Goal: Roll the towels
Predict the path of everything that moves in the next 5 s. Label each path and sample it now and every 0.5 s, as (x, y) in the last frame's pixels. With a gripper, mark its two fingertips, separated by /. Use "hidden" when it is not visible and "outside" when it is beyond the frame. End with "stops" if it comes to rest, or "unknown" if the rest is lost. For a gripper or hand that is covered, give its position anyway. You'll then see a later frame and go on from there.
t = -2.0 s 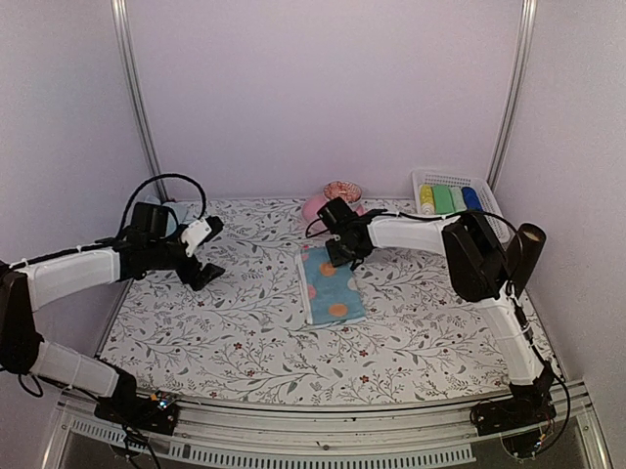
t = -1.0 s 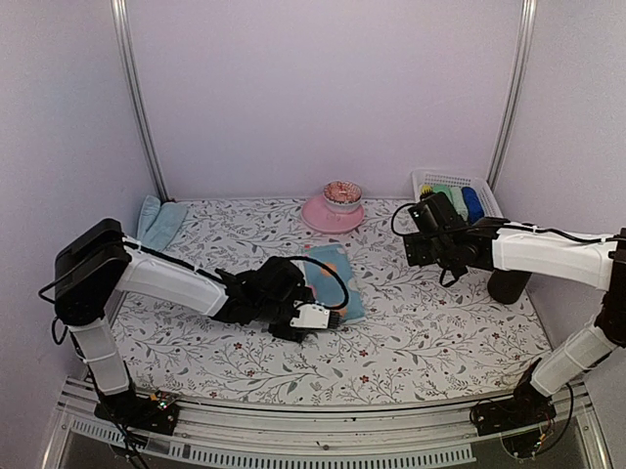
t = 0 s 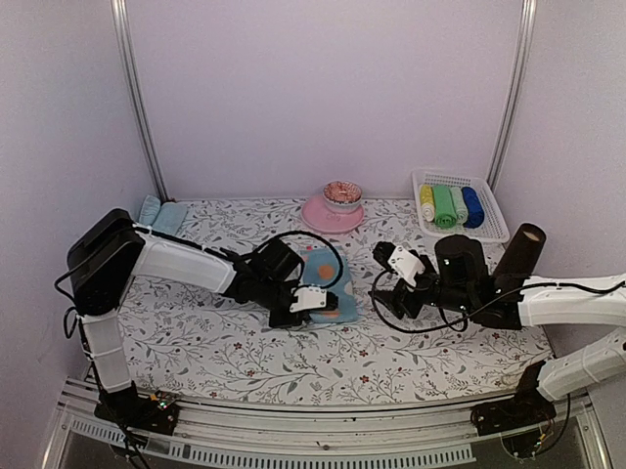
robot's left gripper: (308, 318)/(308, 318) (296, 317)/(296, 317) (297, 320)/(297, 320) (296, 321)/(296, 322) (291, 313)/(290, 324) (290, 314)/(290, 325) (291, 314)/(291, 315) (291, 311)/(292, 315) (275, 285)/(279, 310) (286, 297)/(285, 323) (289, 309)/(287, 326)
robot's right gripper: (369, 294)/(386, 265) (343, 336)/(345, 311) (330, 332)/(333, 314) (332, 322)/(332, 321) (329, 321)/(330, 320) (329, 323)/(329, 323) (331, 317)/(332, 316) (333, 312)/(333, 312) stops

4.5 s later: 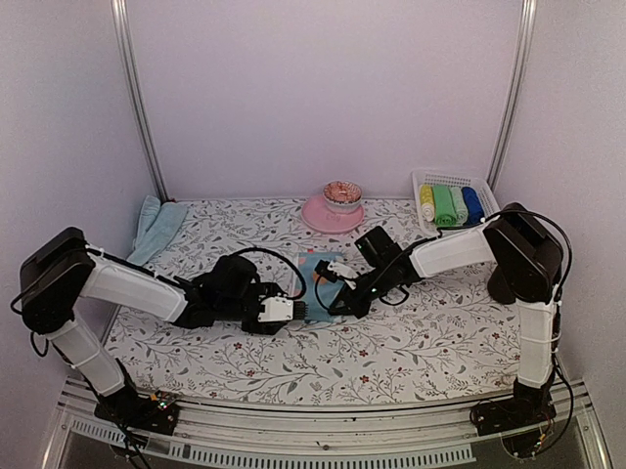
robot's left gripper: (286, 297)/(285, 323) (289, 309)/(287, 326) (292, 312)/(290, 320) (292, 316)/(292, 316) (296, 319)/(296, 319) (294, 317)/(294, 317) (293, 320)/(293, 320) (292, 321)/(292, 321) (277, 311)/(276, 327) (269, 306)/(269, 324) (279, 311)/(277, 329)
robot's right gripper: (332, 311)/(332, 311) (332, 311)/(332, 311) (332, 311)/(332, 311) (332, 311)/(333, 310) (352, 300)/(359, 284) (343, 330)/(343, 307) (333, 327)/(333, 308) (330, 318)/(330, 315) (328, 322)/(328, 321) (326, 316)/(326, 315) (324, 314)/(324, 314)

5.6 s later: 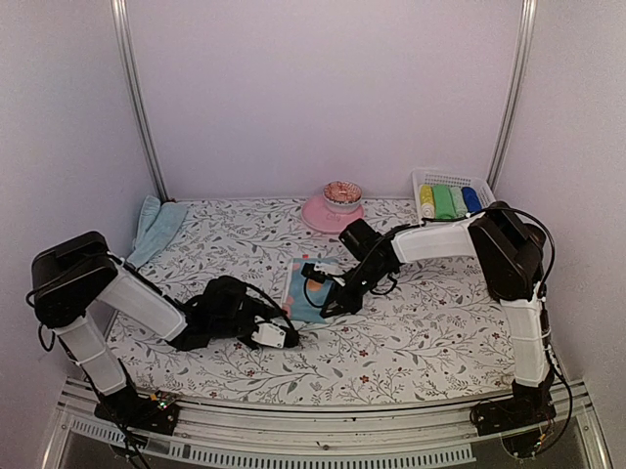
blue polka-dot towel: (311, 290) (312, 290) (312, 290) (312, 290) (313, 289) (312, 290) (310, 290) (305, 295) (303, 298) stops
robot's left gripper: (285, 313)/(282, 327) (288, 309)/(286, 318) (288, 312)/(288, 312) (291, 312)/(291, 313) (290, 313)/(290, 314) (289, 314)/(289, 314) (288, 314)/(288, 314) (268, 300)/(268, 319) (262, 306)/(262, 324) (271, 316)/(270, 331) (278, 317)/(276, 331)
robot's right gripper: (324, 314)/(324, 314) (324, 314)/(324, 314) (325, 314)/(326, 309) (345, 313)/(348, 293) (329, 327)/(328, 305) (323, 322)/(323, 303) (319, 313)/(319, 308) (315, 321)/(315, 318) stops

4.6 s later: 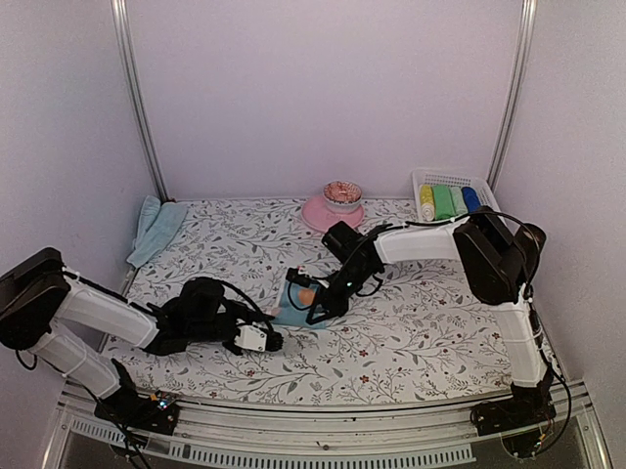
robot's left gripper: (273, 319)/(271, 333) (279, 316)/(277, 331) (283, 312)/(281, 322) (285, 316)/(285, 316) (288, 314)/(287, 315) (286, 318)/(286, 319) (286, 319)/(286, 320) (284, 316)/(284, 318) (263, 297)/(263, 316) (253, 308)/(253, 330) (269, 317)/(268, 336)
robot's right gripper: (311, 321)/(311, 320) (311, 321)/(312, 319) (313, 319)/(314, 318) (317, 318)/(320, 308) (334, 324)/(335, 300) (321, 333)/(320, 308) (314, 330)/(312, 309) (312, 319)/(312, 312) (308, 325)/(308, 320) (303, 323)/(303, 319) (302, 323)/(303, 320)

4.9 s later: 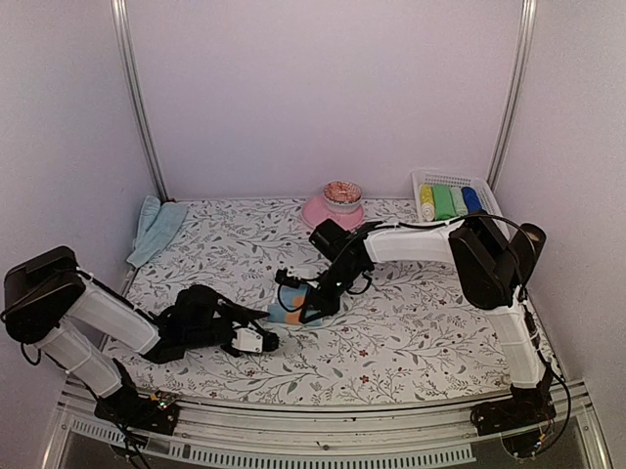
blue polka-dot towel: (296, 306) (297, 307) (299, 307) (307, 306) (307, 304) (310, 301) (312, 300) (311, 300) (306, 298) (304, 297) (295, 304)
robot's left gripper: (268, 315)/(267, 335) (277, 310)/(276, 329) (279, 313)/(278, 320) (284, 317)/(283, 321) (288, 318)/(287, 321) (291, 315)/(291, 318) (292, 316)/(291, 318) (291, 315)/(290, 319) (281, 299)/(278, 329) (250, 297)/(252, 334) (257, 298)/(258, 329)
robot's right gripper: (302, 322)/(303, 320) (303, 324)/(303, 322) (303, 325)/(303, 323) (314, 326)/(315, 313) (340, 339)/(342, 313) (323, 340)/(323, 313) (316, 328)/(316, 304) (315, 315)/(315, 309) (313, 313)/(314, 308) (312, 309)/(312, 304) (301, 313)/(302, 308)

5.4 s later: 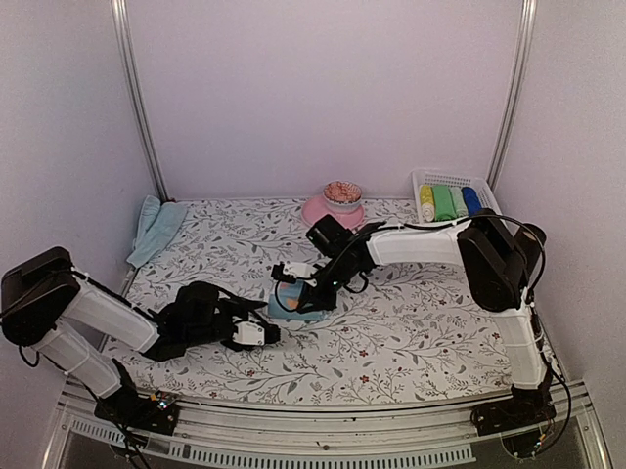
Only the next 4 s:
blue polka-dot towel: (297, 301) (297, 301) (300, 300) (308, 301) (313, 302) (319, 300) (317, 300) (314, 300) (311, 300)
robot's left gripper: (266, 304)/(265, 331) (274, 300)/(274, 323) (278, 304)/(278, 310) (286, 311)/(286, 312) (293, 311)/(292, 313) (294, 311)/(293, 312) (294, 311)/(294, 312) (294, 311)/(293, 312) (290, 300)/(288, 319)
robot's right gripper: (301, 310)/(301, 306) (300, 311)/(301, 307) (301, 310)/(302, 306) (314, 309)/(318, 295) (344, 315)/(353, 291) (332, 341)/(336, 314) (319, 323)/(321, 298) (316, 312)/(317, 298) (314, 311)/(314, 305)

